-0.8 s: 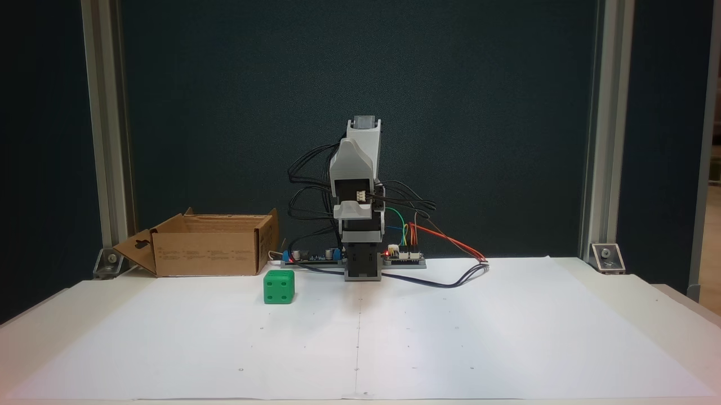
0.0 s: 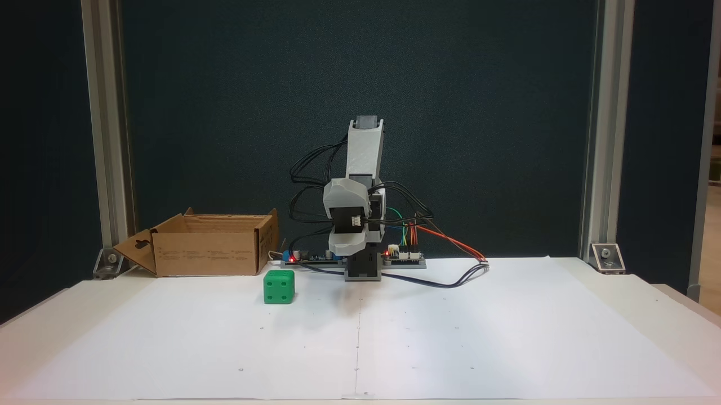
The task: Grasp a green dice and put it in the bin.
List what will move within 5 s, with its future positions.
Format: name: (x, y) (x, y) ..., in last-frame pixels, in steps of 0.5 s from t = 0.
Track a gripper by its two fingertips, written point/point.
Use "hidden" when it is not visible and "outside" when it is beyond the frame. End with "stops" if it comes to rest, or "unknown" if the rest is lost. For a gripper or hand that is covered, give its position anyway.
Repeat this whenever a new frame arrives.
grey robot gripper: (344, 183)/(344, 249) (341, 183)/(342, 249) (339, 183)/(340, 249) (337, 182)/(338, 249) (335, 188)/(339, 255) (321, 194)/(334, 250) (303, 210)/(329, 230) (298, 229)/(322, 225) (277, 243)/(294, 241) (275, 258)/(288, 255) (277, 272)/(288, 268)

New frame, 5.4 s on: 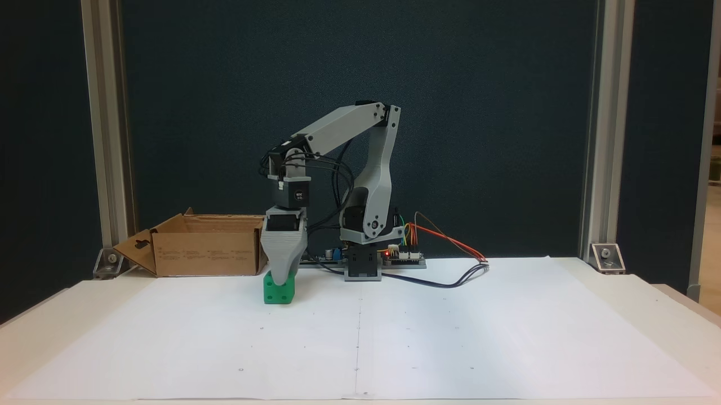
green dice: (279, 287) (279, 287) (279, 287) (278, 274) (271, 211) (262, 168) (244, 208) (233, 233) hidden hidden hidden
grey robot gripper: (279, 283)/(288, 279) (280, 295)/(287, 288) (272, 299)/(282, 292) (268, 289)/(280, 281) (254, 223)/(276, 218) (240, 176)/(272, 174) (223, 207)/(260, 204) (181, 191)/(221, 206) (186, 146)/(223, 195) (301, 190)/(325, 244) (353, 227)/(360, 282)

